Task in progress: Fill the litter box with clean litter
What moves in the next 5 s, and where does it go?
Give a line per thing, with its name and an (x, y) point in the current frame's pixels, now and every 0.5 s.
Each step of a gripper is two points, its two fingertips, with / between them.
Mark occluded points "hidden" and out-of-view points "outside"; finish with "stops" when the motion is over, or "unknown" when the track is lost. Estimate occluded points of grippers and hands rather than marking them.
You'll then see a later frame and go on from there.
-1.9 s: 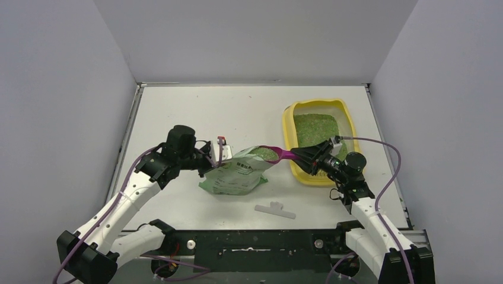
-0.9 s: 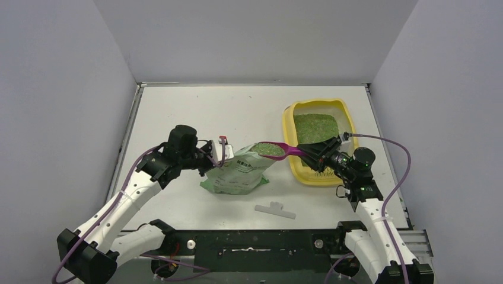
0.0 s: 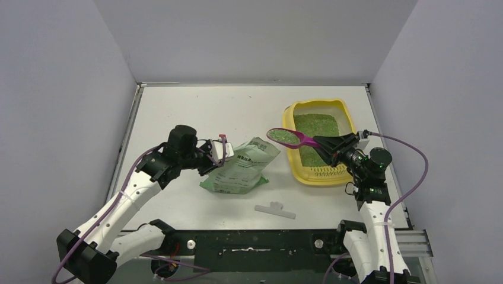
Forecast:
magenta scoop: (295, 140) (313, 128) (321, 127) (329, 127) (335, 125) (337, 121) (339, 119) (338, 126) (336, 138) (340, 155) (340, 156)
robot's left gripper: (221, 158)/(223, 164) (217, 150)/(223, 166) (201, 135)/(216, 153) (177, 135)/(199, 149) (173, 137)/(195, 150) stops
robot's right gripper: (314, 138)/(313, 142) (333, 128)/(332, 133) (350, 129)/(349, 134) (352, 132)/(352, 137) (342, 119)/(343, 124) (346, 111)/(347, 116) (350, 114)/(352, 120) (351, 119)/(352, 124) (348, 136)/(349, 142) (351, 155)/(352, 161) (358, 153)/(360, 159)

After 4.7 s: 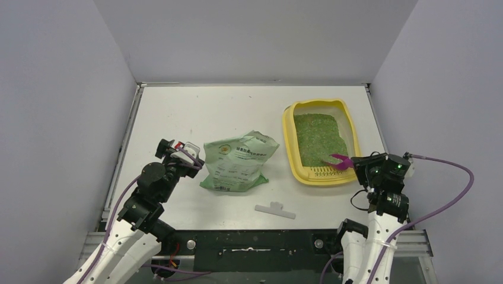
magenta scoop: (341, 162) (340, 150) (338, 138) (335, 150) (332, 145) (324, 135) (300, 128) (288, 127) (282, 133) (281, 137) (280, 141)
robot's left gripper: (175, 140)/(197, 153) (175, 140)/(197, 153) (174, 140)/(197, 152) (176, 140)/(198, 153) (176, 141)/(198, 153) (192, 119)/(217, 134) (227, 128)/(242, 139) (251, 128)/(259, 134) (262, 123)/(266, 126) (270, 136)/(270, 137) (266, 142)/(266, 143)
robot's right gripper: (353, 159)/(355, 165) (360, 143)/(362, 149) (348, 125)/(351, 130) (334, 142)/(339, 146) (342, 138)/(348, 141) (334, 127)/(339, 130) (317, 125)/(319, 127) (311, 123)/(310, 125) (305, 130)/(305, 132) (302, 133)/(302, 134) (301, 140)/(307, 138)

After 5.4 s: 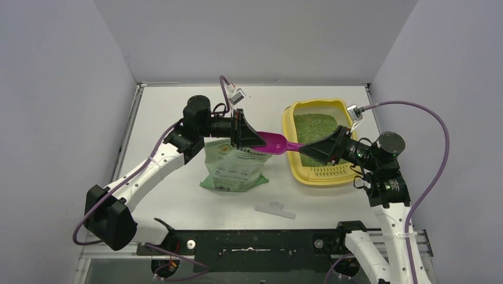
magenta scoop: (280, 144) (279, 144) (280, 142) (285, 141) (287, 137) (279, 132) (276, 133) (271, 138) (273, 136) (275, 134) (269, 142)
robot's left gripper: (266, 141)/(266, 142) (266, 141)/(266, 142) (264, 140)/(264, 141) (223, 123)/(233, 131) (206, 133)/(220, 142) (204, 138)/(218, 147) (207, 138)/(220, 149) (217, 140)/(225, 150) (222, 152)/(223, 153) (222, 157)/(222, 158) (223, 158)/(223, 159)
robot's right gripper: (299, 147)/(303, 145) (298, 146)/(300, 145) (297, 147)/(298, 146) (304, 143)/(308, 145) (298, 134)/(302, 136) (288, 132)/(293, 133) (285, 130)/(289, 131) (277, 133)/(282, 133) (280, 126)/(285, 126) (286, 126)/(291, 126) (276, 138)/(280, 138)

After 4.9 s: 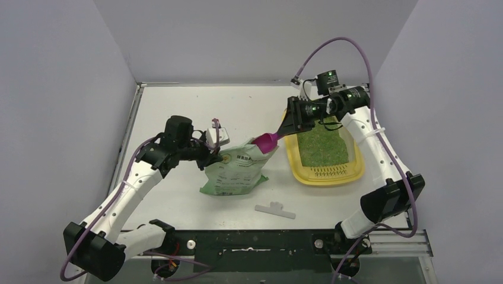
magenta scoop: (270, 140) (260, 150) (252, 155) (249, 155) (261, 145) (250, 160) (249, 161) (246, 162) (242, 161) (241, 157) (246, 152)
green litter bag: (237, 167) (236, 169) (234, 169) (233, 170) (241, 163) (237, 168) (236, 169) (232, 169) (228, 169) (226, 167) (227, 164)
robot's left gripper: (223, 157)/(223, 159) (222, 159)/(223, 161) (210, 150)/(221, 163) (221, 165)/(222, 166) (233, 154)/(233, 155) (225, 160)/(231, 169) (226, 165)/(228, 168) (226, 167)/(227, 168) (225, 168)/(225, 168) (221, 160)/(222, 160) (218, 156)/(219, 156)
robot's right gripper: (278, 134)/(283, 134) (264, 148)/(269, 149) (253, 155)/(258, 156) (246, 160)/(251, 161) (263, 141)/(268, 142) (253, 166)/(258, 166) (250, 166)/(255, 166) (241, 164)/(245, 166) (236, 163)/(239, 166) (237, 155)/(239, 159) (248, 147)/(249, 151)

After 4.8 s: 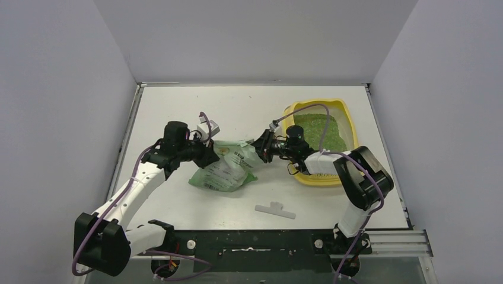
magenta scoop: (244, 154) (250, 149) (260, 146) (270, 143) (277, 142) (279, 143) (281, 144) (283, 145) (289, 147) (301, 143) (316, 136)
green litter bag: (226, 166) (229, 162) (233, 161) (236, 161) (239, 160) (240, 161) stops
robot's left gripper: (219, 157)/(220, 158) (219, 155)/(219, 156) (224, 150)/(225, 151) (228, 153)/(228, 154) (229, 155)/(229, 156) (230, 157)/(230, 158) (231, 157)/(231, 158) (231, 157)/(232, 158) (231, 157)/(232, 158) (230, 157)/(231, 158) (228, 154)/(230, 158)
robot's right gripper: (242, 151)/(244, 154) (256, 144)/(257, 148) (274, 133)/(274, 137) (290, 134)/(290, 138) (295, 137)/(294, 141) (299, 140)/(299, 144) (295, 144)/(294, 149) (302, 142)/(300, 146) (308, 145)/(307, 149) (320, 143)/(319, 147) (335, 135)/(334, 139)

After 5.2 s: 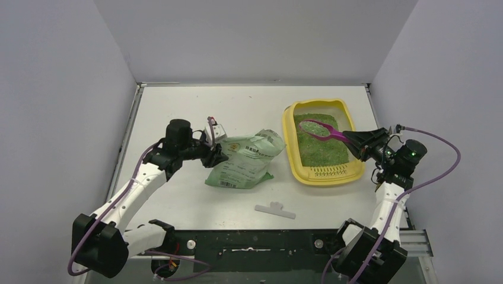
magenta scoop: (325, 132) (336, 135) (331, 133) (324, 122) (333, 119) (338, 122) (339, 137) (336, 142) (334, 138) (333, 136) (336, 141)
robot's left gripper: (225, 150)/(228, 157) (216, 142)/(228, 160) (201, 134)/(219, 151) (186, 131)/(209, 145) stops
robot's right gripper: (344, 133)/(343, 137) (353, 138)/(353, 143) (345, 131)/(346, 136) (331, 115)/(332, 120) (338, 112)/(340, 117) (352, 117)/(354, 122) (348, 135)/(349, 141) (350, 138)/(353, 143) (345, 131)/(349, 136) (332, 129)/(338, 131) (341, 137)/(348, 139)

